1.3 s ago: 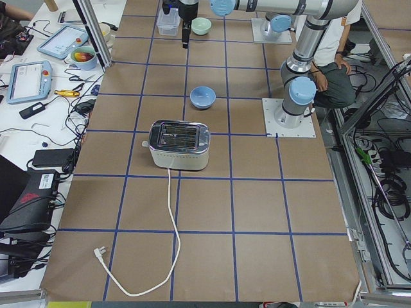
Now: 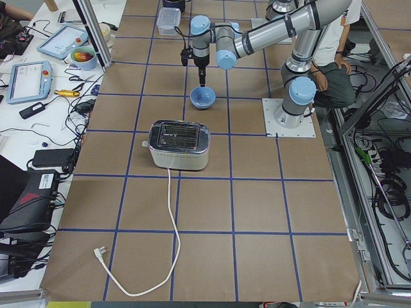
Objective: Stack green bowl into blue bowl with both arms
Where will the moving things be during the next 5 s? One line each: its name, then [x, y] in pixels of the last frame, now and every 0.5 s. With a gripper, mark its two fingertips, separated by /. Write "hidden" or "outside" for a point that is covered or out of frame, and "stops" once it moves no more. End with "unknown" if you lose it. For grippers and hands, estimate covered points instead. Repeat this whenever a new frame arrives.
blue bowl: [202, 98] [202, 98] [202, 98] [199, 87] [192, 66] [191, 61] stops
left gripper: [202, 87]/[202, 84] [203, 89]/[203, 86] [203, 90]/[203, 87] [200, 80]/[200, 78] [192, 59]/[192, 56] [191, 55]/[191, 52] [186, 56]/[186, 53] [177, 57]/[178, 55] [175, 56]/[176, 53] [182, 49]/[183, 47] [183, 47]/[184, 45]
right gripper: outside outside outside outside outside outside outside outside outside [197, 19]/[197, 16] [195, 27]/[195, 24]

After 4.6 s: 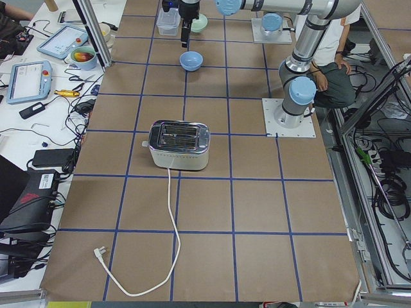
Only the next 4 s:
green bowl: [198, 23] [195, 34] [192, 45] [191, 54] stops
right gripper: [197, 19]/[197, 16] [195, 30]/[195, 27] [193, 41]/[193, 38] [192, 48]/[192, 45] [191, 43]/[191, 40] [188, 33]/[188, 30] outside outside outside

